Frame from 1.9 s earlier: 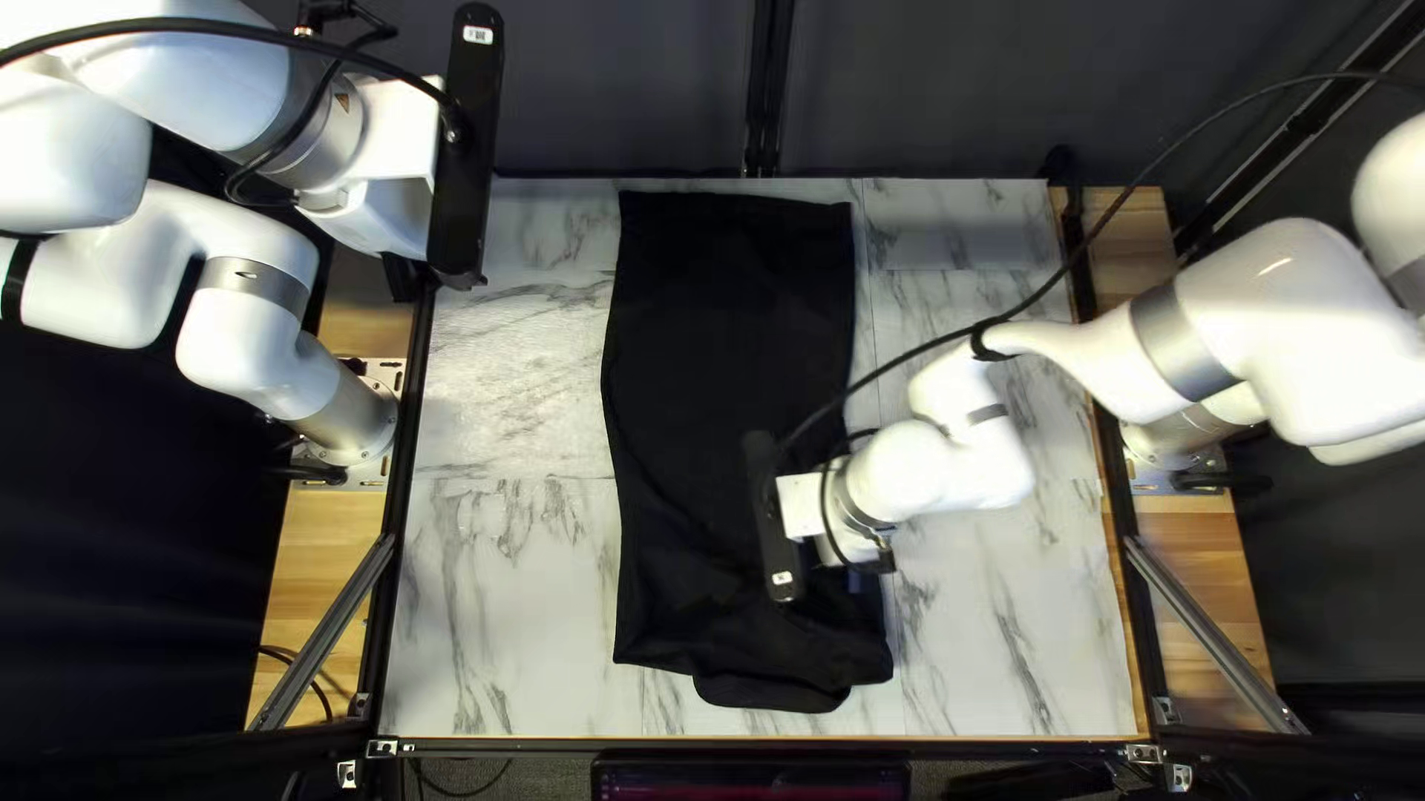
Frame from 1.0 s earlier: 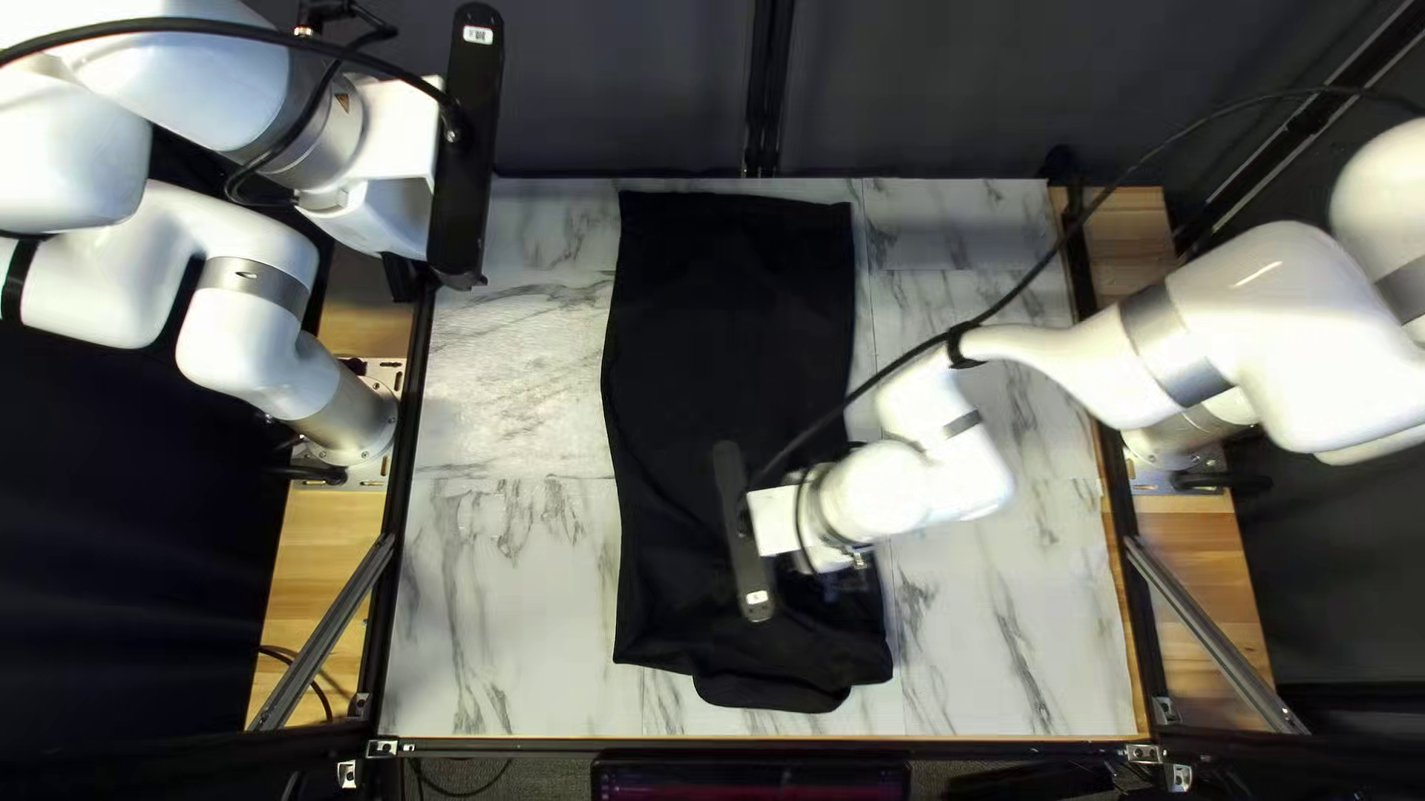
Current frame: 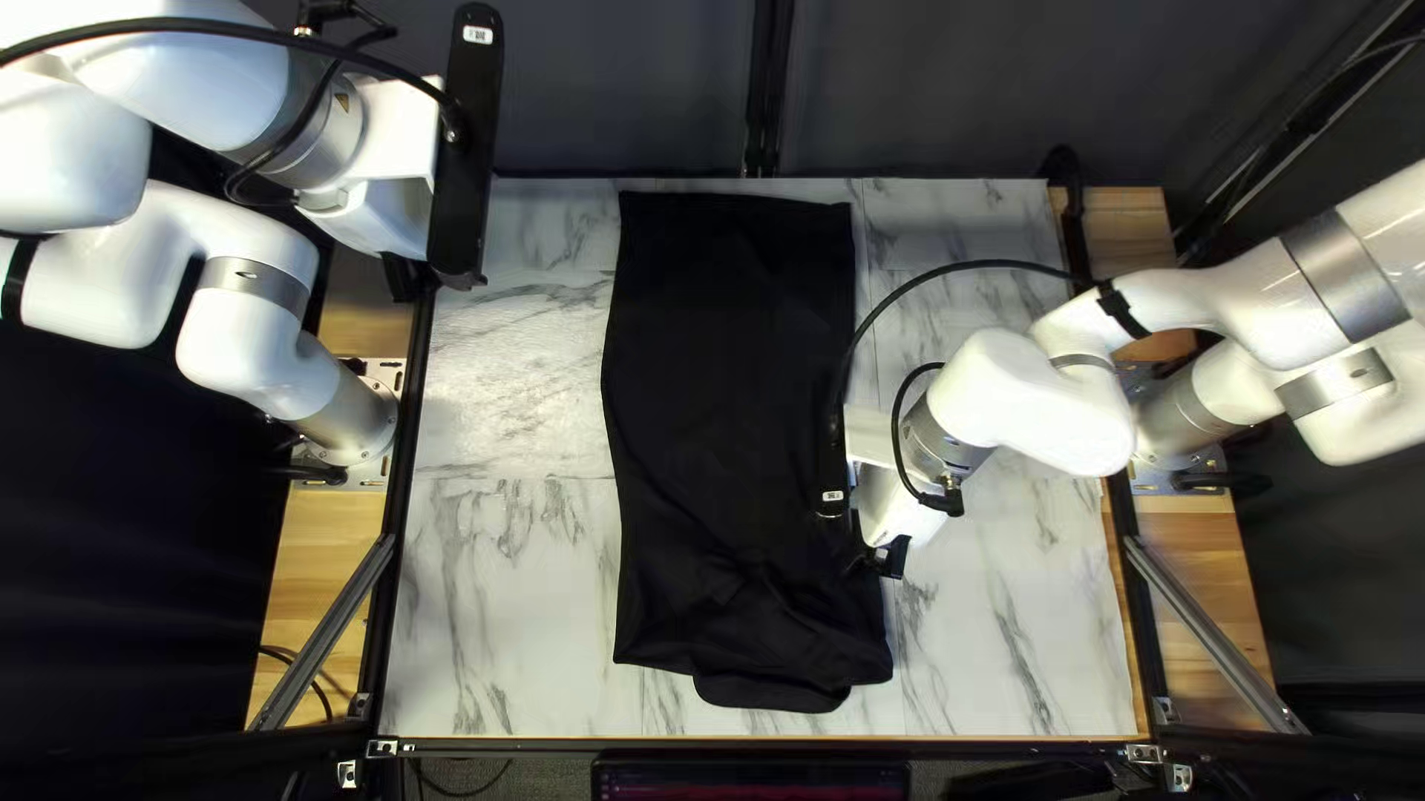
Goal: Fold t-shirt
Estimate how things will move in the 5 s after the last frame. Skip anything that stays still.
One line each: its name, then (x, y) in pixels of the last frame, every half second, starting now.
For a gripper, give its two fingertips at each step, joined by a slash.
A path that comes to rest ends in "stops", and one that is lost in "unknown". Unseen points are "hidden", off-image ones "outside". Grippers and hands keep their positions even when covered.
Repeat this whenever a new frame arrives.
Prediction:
right gripper: (848, 572)/(846, 510) (845, 575)/(843, 517) (842, 578)/(840, 524) (839, 580)/(838, 529) (832, 578)/(831, 527) (816, 571)/(815, 535) (801, 565)/(801, 552) (783, 570)/(782, 561) (760, 587)/(757, 578) (746, 622)/(735, 604) (805, 640)/(780, 597)

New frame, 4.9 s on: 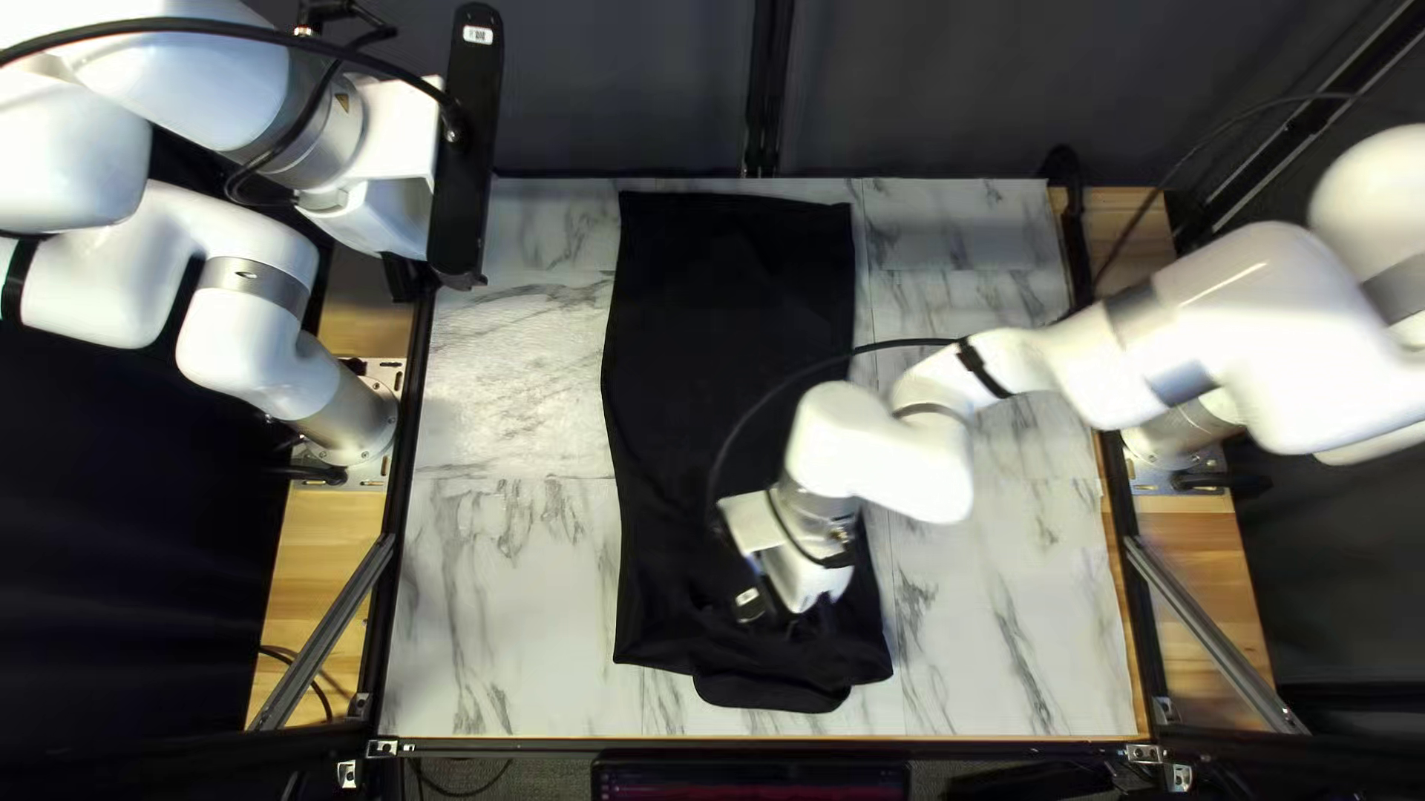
right gripper: (793, 636)/(768, 596) (869, 659)/(844, 602) (884, 564)/(863, 507) (891, 532)/(867, 477) (881, 431)/(850, 380) (877, 386)/(842, 339) (857, 332)/(820, 289) (848, 299)/(813, 259) (836, 294)/(802, 252) (805, 272)/(774, 230) (791, 266)/(764, 226)

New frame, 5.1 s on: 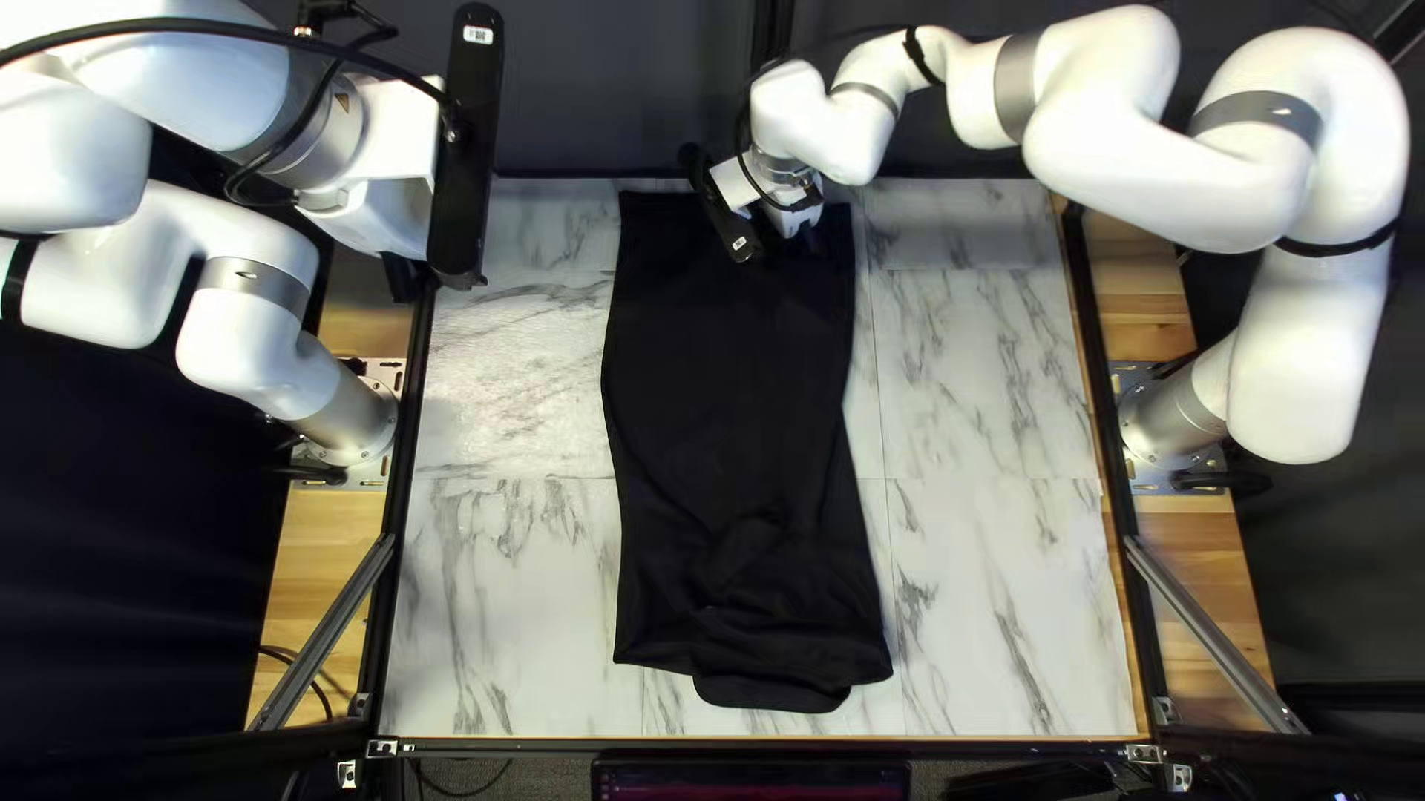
right gripper: (788, 265)/(762, 225) (787, 263)/(758, 223) (783, 265)/(754, 225) (781, 264)/(753, 226) (775, 256)/(761, 237) (774, 251)/(767, 243) (776, 251)/(769, 242) (778, 250)/(772, 241) (781, 249)/(774, 240) (787, 238)/(780, 229) (789, 225)/(782, 216)

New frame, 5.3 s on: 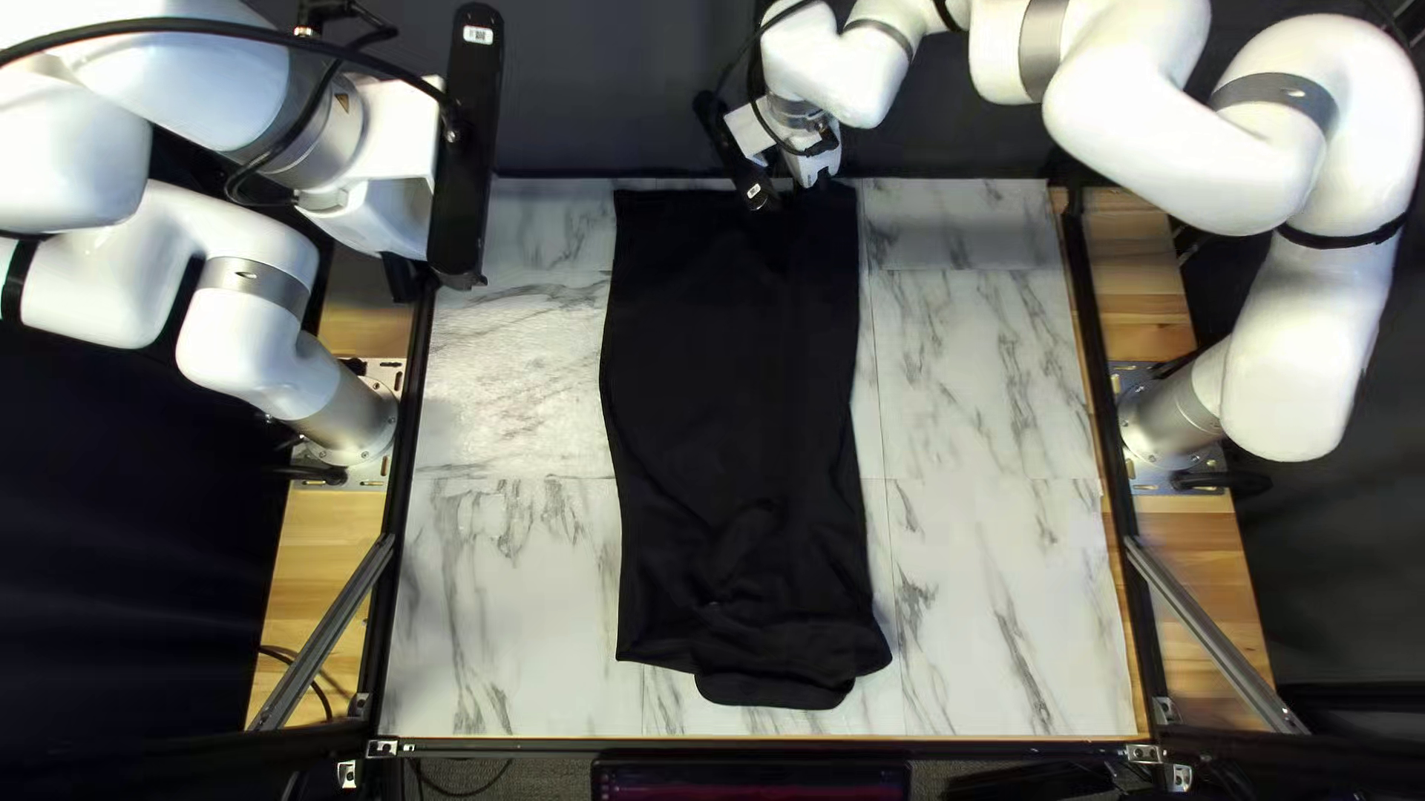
right gripper: (790, 218)/(784, 209) (786, 207)/(777, 196) (794, 223)/(767, 186) (814, 297)/(785, 251) (831, 380)/(794, 334) (811, 402)/(766, 357) (790, 444)/(745, 400) (777, 491)/(739, 441) (766, 550)/(738, 492) (751, 620)/(736, 554) (731, 673)/(729, 605)

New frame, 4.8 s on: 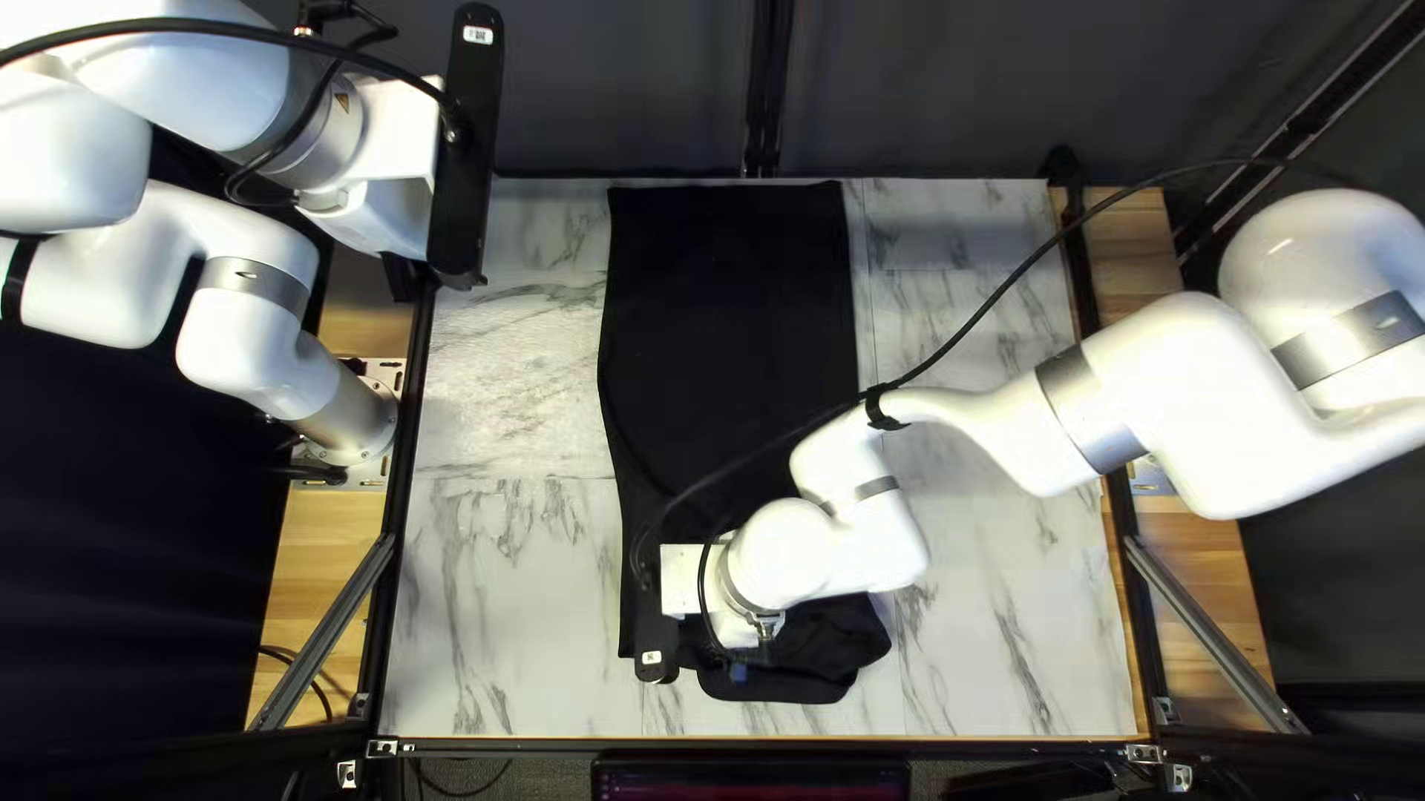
right gripper: (737, 676)/(733, 607) (718, 664)/(723, 598) (699, 653)/(713, 590) (693, 651)/(709, 589) (763, 667)/(784, 603) (838, 654)/(863, 592) (855, 632)/(881, 573) (819, 629)/(831, 570) (795, 627)/(787, 569) (807, 627)/(795, 569) (812, 614)/(801, 556)

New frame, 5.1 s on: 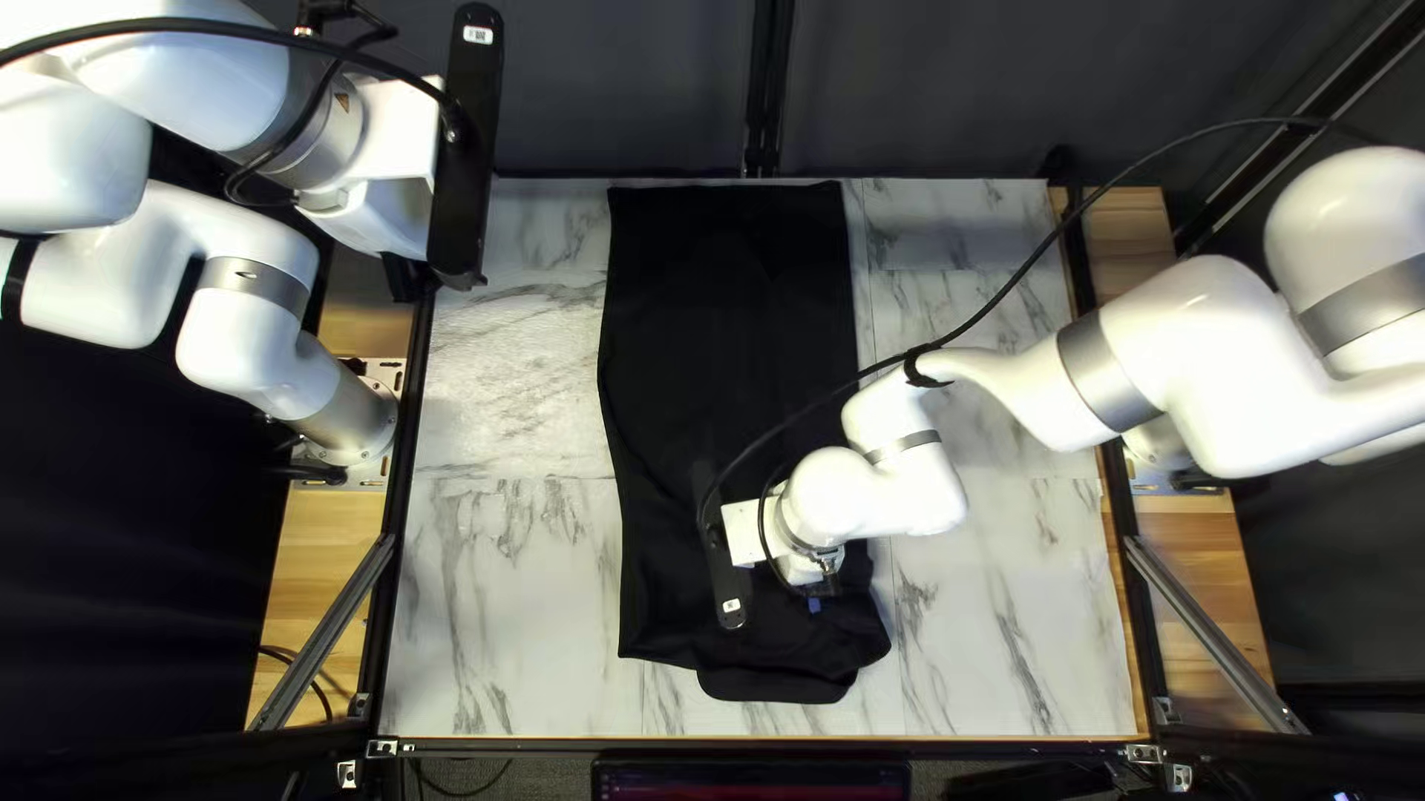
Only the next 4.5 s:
right gripper: (813, 612)/(802, 554) (837, 586)/(828, 528) (822, 603)/(813, 554) (808, 617)/(800, 580) (804, 605)/(802, 593) (828, 589)/(826, 580) (856, 579)/(859, 554) (866, 577)/(874, 533) (820, 597)/(821, 536) (817, 585)/(807, 541)

